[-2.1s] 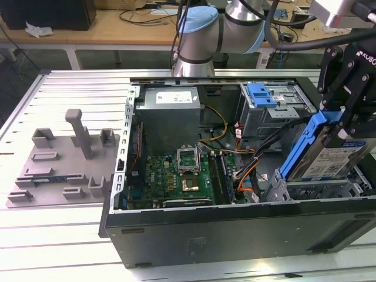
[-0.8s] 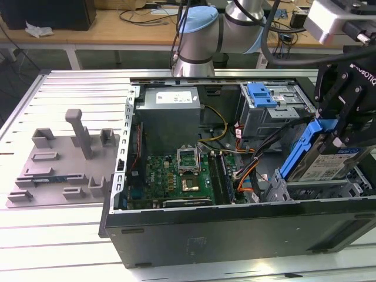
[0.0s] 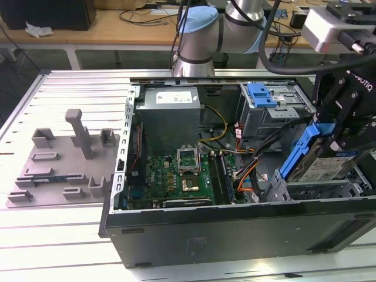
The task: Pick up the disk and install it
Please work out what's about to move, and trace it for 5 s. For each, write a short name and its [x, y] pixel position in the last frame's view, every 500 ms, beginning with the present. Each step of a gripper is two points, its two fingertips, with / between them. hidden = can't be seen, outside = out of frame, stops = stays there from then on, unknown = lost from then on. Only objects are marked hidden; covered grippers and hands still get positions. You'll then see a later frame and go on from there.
hard disk in blue caddy: [323, 159] [321, 160] [320, 162] [320, 162] [313, 174] [302, 192] stops
gripper: [315, 138]/[324, 153] [314, 140]/[323, 155] [313, 142]/[322, 156] [313, 143]/[321, 157] [311, 140]/[323, 161] [310, 139]/[323, 161] [310, 139]/[323, 161] [310, 139]/[323, 161] [312, 139]/[325, 161] [312, 142]/[326, 163] [313, 145]/[329, 163]

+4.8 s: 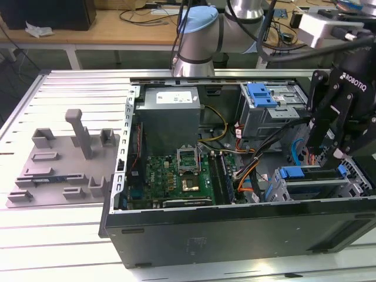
gripper: [313, 145]/[328, 164] [313, 144]/[330, 161] [316, 145]/[334, 160] [322, 146]/[342, 159] [340, 139]/[362, 150] [352, 139]/[375, 150] [353, 141]/[375, 151] [353, 141]/[375, 151] [350, 136]/[372, 145] [343, 124]/[363, 132] [347, 127]/[365, 134]

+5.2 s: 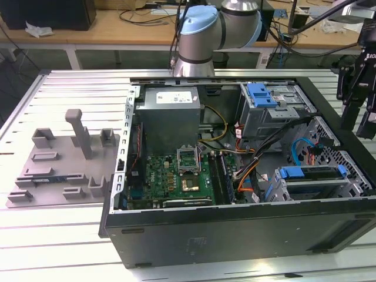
gripper: [348, 127]/[365, 134] [348, 129]/[365, 136] [346, 130]/[361, 136] [339, 129]/[353, 135] [332, 130]/[344, 136] [327, 132]/[339, 138] [324, 132]/[334, 138] [324, 132]/[331, 136] [326, 134]/[333, 138] [325, 136]/[332, 140] [327, 138]/[333, 141]

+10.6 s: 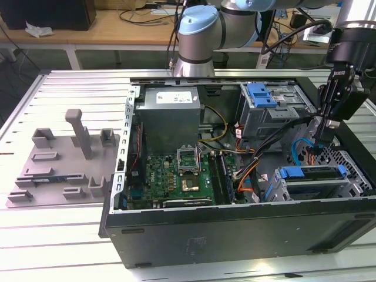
black cable connector: [323, 142] [322, 143] [321, 143] [324, 146] [326, 148] [326, 151] stops
gripper: [325, 138]/[326, 139] [324, 139]/[325, 139] [324, 138]/[325, 139] [327, 141]/[328, 142] [328, 144]/[330, 145] [329, 148]/[330, 149] [328, 150]/[330, 151] [328, 151]/[330, 153] [330, 150]/[332, 152] stops

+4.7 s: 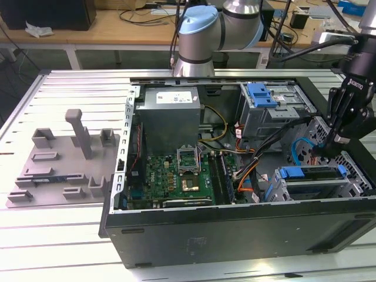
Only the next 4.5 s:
gripper: [332, 149]/[333, 151] [330, 149]/[331, 151] [328, 149]/[329, 151] [327, 150]/[328, 152] [331, 152]/[333, 155] [331, 154]/[332, 157] stops

